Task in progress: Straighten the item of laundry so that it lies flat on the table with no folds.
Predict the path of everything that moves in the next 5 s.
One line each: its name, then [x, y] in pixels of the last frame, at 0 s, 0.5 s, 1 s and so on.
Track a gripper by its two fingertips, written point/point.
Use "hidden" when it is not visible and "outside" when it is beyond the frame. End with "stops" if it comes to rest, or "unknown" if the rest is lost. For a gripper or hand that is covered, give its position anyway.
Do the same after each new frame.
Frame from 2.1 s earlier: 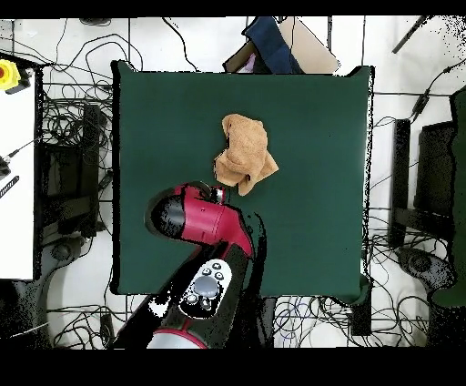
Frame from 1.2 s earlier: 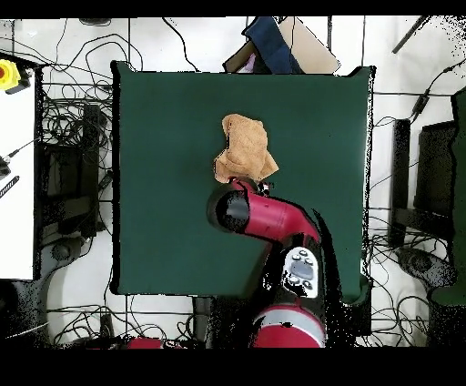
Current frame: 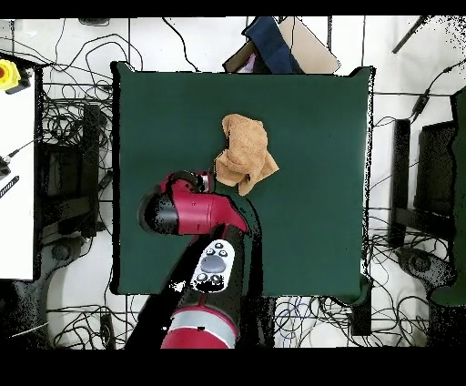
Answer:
tan towel: [245, 154] [245, 154] [245, 154] [245, 155] [245, 156] [242, 161] [238, 174] [244, 187] [256, 186] [261, 183] [258, 180]
gripper: [202, 173]/[204, 172] [197, 164]/[210, 163] [216, 147]/[229, 146] [229, 162]/[241, 161] [230, 162]/[239, 161] [232, 163]/[232, 163] [220, 178]/[220, 178] [231, 199]/[231, 199] [257, 196]/[257, 196] [263, 192]/[263, 192] [263, 189]/[263, 189]

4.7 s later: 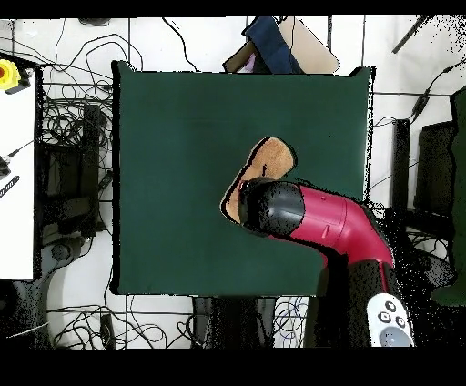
tan towel: [261, 184] [256, 178] [240, 168] [223, 176] [217, 179] [240, 169] [289, 159] [296, 158] [258, 164] [247, 184] [240, 192]
gripper: [263, 192]/[263, 192] [262, 188]/[262, 188] [252, 176]/[252, 176] [221, 183]/[221, 183] [206, 191]/[206, 191] [215, 186]/[215, 186] [277, 167]/[277, 167] [316, 164]/[316, 164] [265, 166]/[265, 166] [220, 193]/[220, 193] [207, 207]/[211, 207]

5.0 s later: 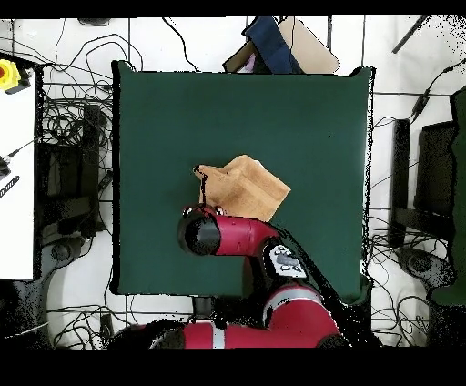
gripper: [199, 209]/[212, 208] [204, 201]/[217, 201] [220, 180]/[235, 180] [237, 162]/[252, 163] [249, 163]/[263, 164] [270, 167]/[283, 168] [272, 172]/[284, 174] [260, 186]/[272, 188] [255, 184]/[267, 186] [255, 183]/[267, 185] [263, 183]/[263, 183]

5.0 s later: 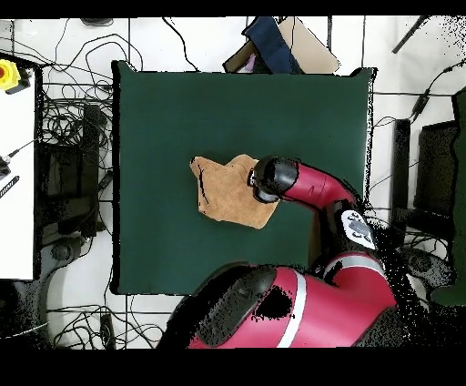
tan towel: [240, 190] [242, 189] [246, 188] [237, 193] [211, 203] [213, 210] [256, 210] [271, 214] [272, 216] [267, 213] [262, 211]
gripper: [262, 183]/[262, 183] [269, 183]/[269, 183] [288, 186]/[288, 186] [262, 209]/[262, 209] [196, 241]/[196, 241] [223, 232]/[223, 232] [302, 228]/[302, 228] [316, 243]/[316, 243] [306, 241]/[306, 241] [294, 233]/[294, 233] [279, 224]/[279, 224]

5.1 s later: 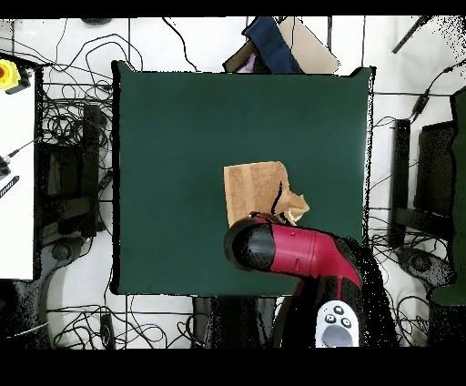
tan towel: [262, 210] [264, 208] [281, 199] [299, 207] [301, 213] [304, 215] [304, 215] [304, 215] [304, 214] [305, 211] [307, 209]
gripper: [279, 223]/[279, 223] [286, 208]/[286, 208] [316, 191]/[316, 191] [346, 220]/[346, 220] [331, 250]/[331, 250] [309, 249]/[321, 254] [300, 221]/[314, 225] [279, 178]/[292, 182] [275, 173]/[287, 177] [280, 163]/[292, 167] [285, 163]/[291, 166]

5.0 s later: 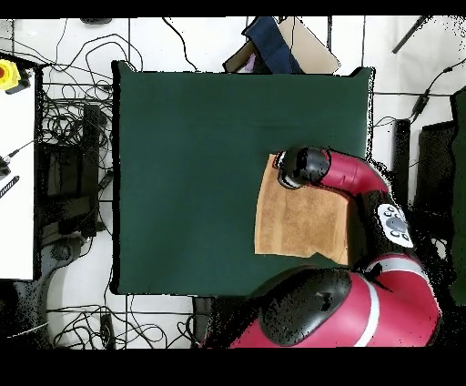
tan towel: [307, 209] [307, 208] [304, 208] [286, 203] [264, 206] [258, 209] stops
gripper: [286, 164]/[290, 166] [288, 165]/[288, 165] [277, 163]/[277, 163] [239, 172]/[239, 172] [209, 196]/[209, 196] [215, 205]/[217, 206] [230, 199]/[241, 206] [259, 180]/[270, 188] [288, 170]/[299, 179] [297, 195]/[307, 203] [276, 216]/[287, 223]

